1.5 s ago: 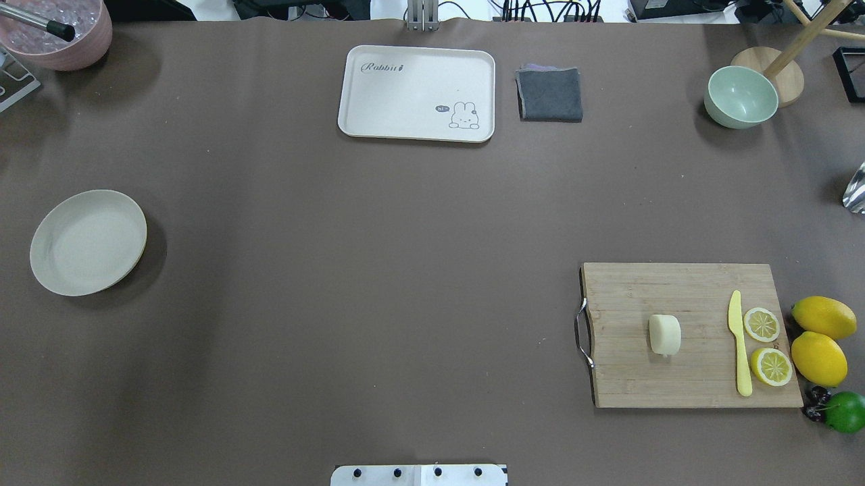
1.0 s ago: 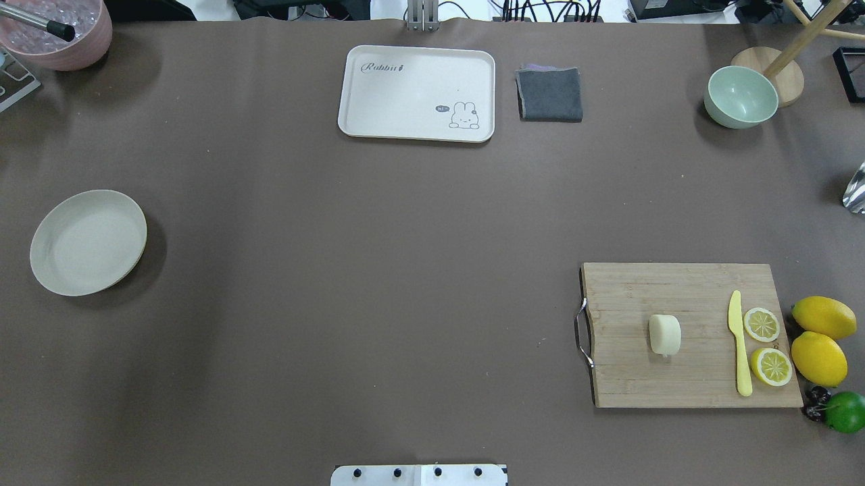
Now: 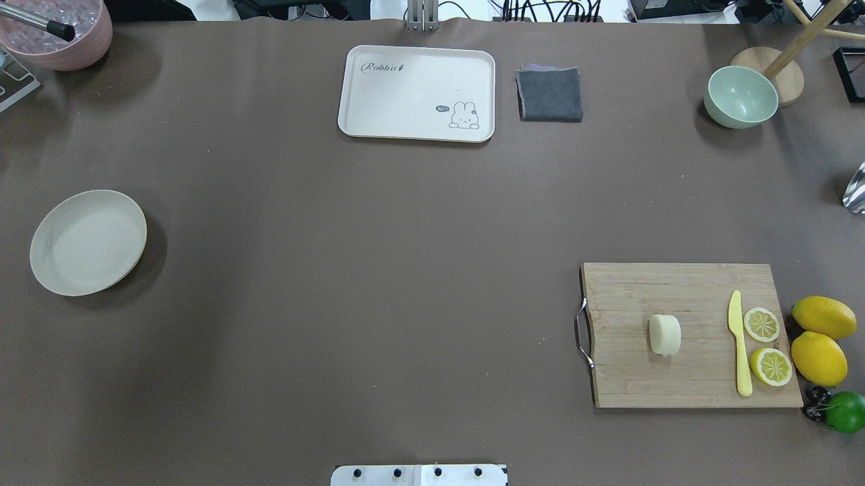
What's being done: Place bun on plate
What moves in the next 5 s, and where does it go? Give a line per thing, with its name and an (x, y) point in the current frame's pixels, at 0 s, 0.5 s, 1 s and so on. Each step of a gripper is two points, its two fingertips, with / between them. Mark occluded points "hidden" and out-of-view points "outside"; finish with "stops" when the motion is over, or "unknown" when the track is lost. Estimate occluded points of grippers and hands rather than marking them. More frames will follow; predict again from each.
robot's left gripper: outside outside outside outside outside outside outside outside/(39, 229) (11, 233)/(49, 238) (17, 237)/(50, 240) (29, 242)/(51, 243)
robot's right gripper: outside outside outside outside outside outside outside (829, 232)/outside stops

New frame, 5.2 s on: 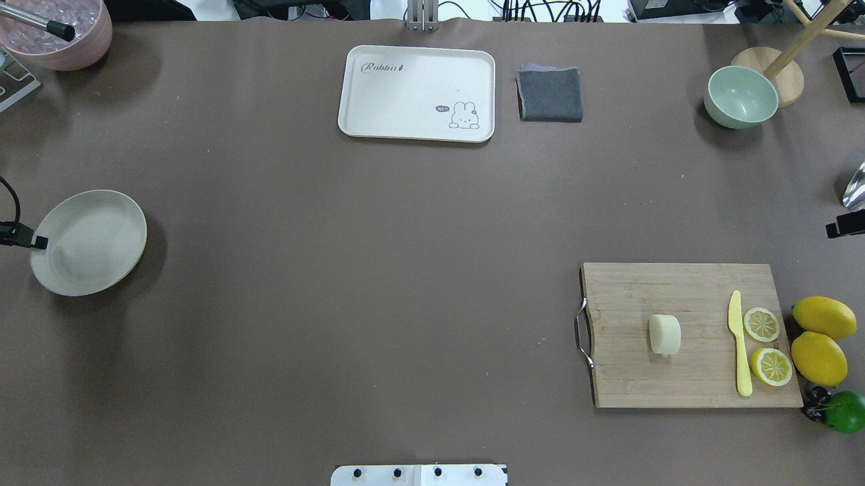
round cream plate: (88, 242) (120, 224) (206, 223) (295, 232) (370, 264) (420, 286) (421, 291) stops
robot's left gripper: (38, 242)/(48, 243) (67, 230)/(68, 230) (140, 213)/(142, 212) (245, 239)/(247, 239) (340, 273)/(342, 272) (364, 295)/(366, 294) (364, 298)/(367, 298) (342, 289)/(375, 283) (251, 241)/(299, 233) (134, 202)/(182, 203) (71, 185)/(119, 190)
robot's right gripper: (829, 232)/outside (830, 232)/outside (831, 232)/outside (833, 232)/outside (833, 232)/outside (833, 233)/outside (834, 233)/outside (829, 227)/outside (787, 237)/(840, 242) (727, 266)/(780, 273) (655, 306)/(708, 314)

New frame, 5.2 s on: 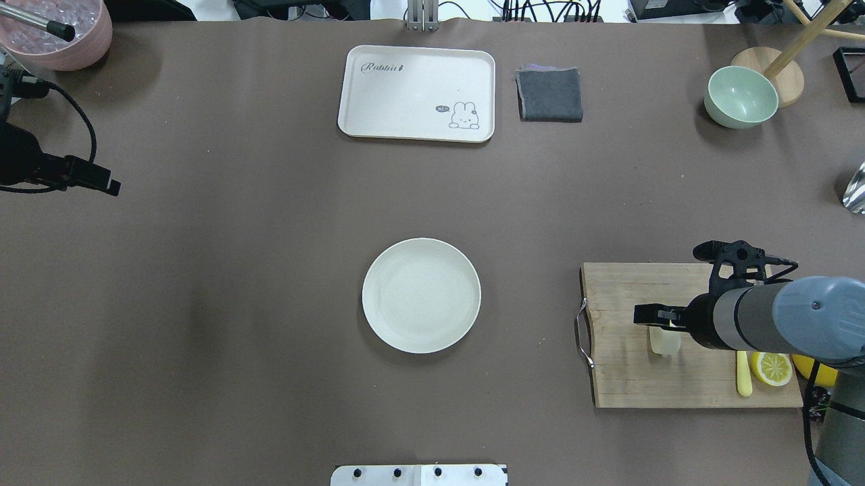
small white bun: (665, 333) (665, 333) (662, 332) (614, 312) (516, 289) hidden hidden hidden (431, 300) stops
robot's left gripper: (69, 184)/(117, 190) (68, 184)/(116, 189) (68, 184)/(116, 189) (68, 184)/(116, 190) (7, 180)/(58, 187) outside outside outside outside outside outside
robot's right gripper: (638, 316)/(689, 325) (641, 332)/(678, 335) (648, 332)/(666, 334) (595, 304)/(600, 304) (491, 280)/(496, 281) (430, 280)/(436, 281) (419, 293)/(434, 297) (389, 291)/(438, 303) (391, 269)/(444, 282) (465, 199)/(519, 212) (597, 149)/(654, 153)

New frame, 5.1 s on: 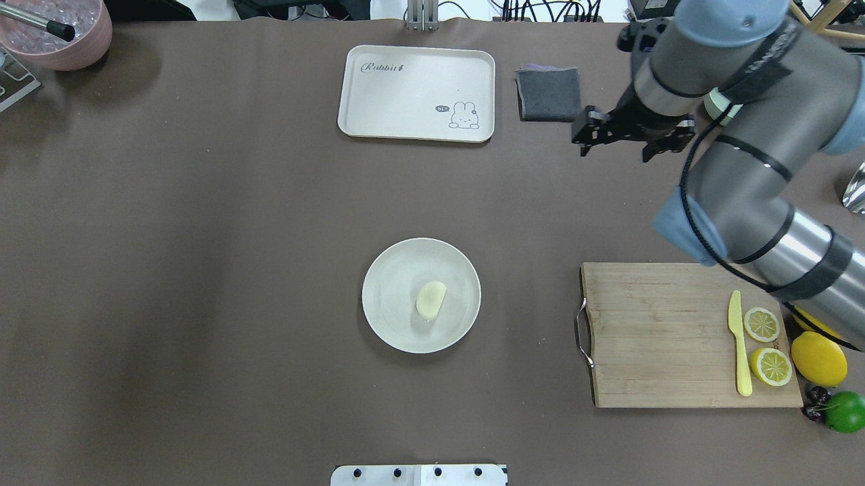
robot's right gripper: (624, 146)/(682, 149) (828, 165)/outside outside outside outside outside outside outside outside outside outside

